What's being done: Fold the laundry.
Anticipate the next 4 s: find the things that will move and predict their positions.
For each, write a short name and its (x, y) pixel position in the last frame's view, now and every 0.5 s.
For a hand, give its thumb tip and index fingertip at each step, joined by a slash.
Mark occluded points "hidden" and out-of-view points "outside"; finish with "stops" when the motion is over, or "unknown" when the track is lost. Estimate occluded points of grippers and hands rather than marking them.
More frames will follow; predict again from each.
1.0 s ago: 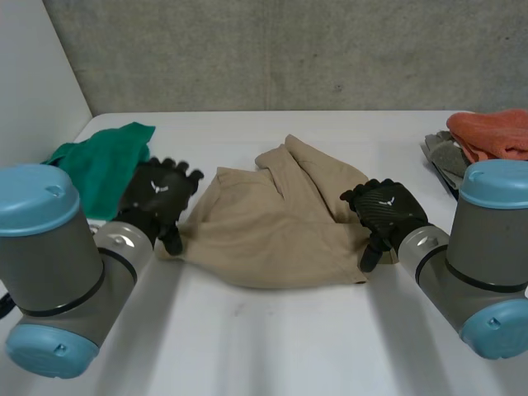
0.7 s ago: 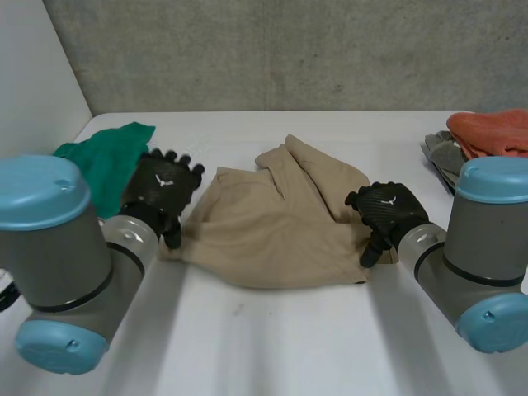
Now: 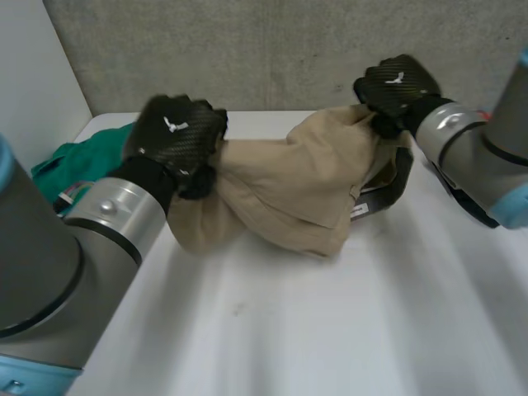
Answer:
khaki shorts: (285, 181) (290, 224) (285, 215) (284, 214) (279, 187) (271, 104) (279, 138) (270, 122) (276, 226)
left black-gloved robot hand: (206, 176)/(220, 139) (214, 231)/(232, 196) (229, 196)/(244, 161) (222, 203)/(235, 170) (191, 218)/(207, 189) outside (202, 37)/(208, 17) (199, 145)/(213, 114) (208, 304)/(229, 281)
right black-gloved robot hand: (375, 124)/(361, 99) (375, 175)/(353, 105) (317, 322)/(306, 244) (311, 268)/(307, 237) (397, 171)/(388, 151) outside (385, 65)/(382, 38) (381, 123)/(373, 103) (395, 262)/(381, 250)

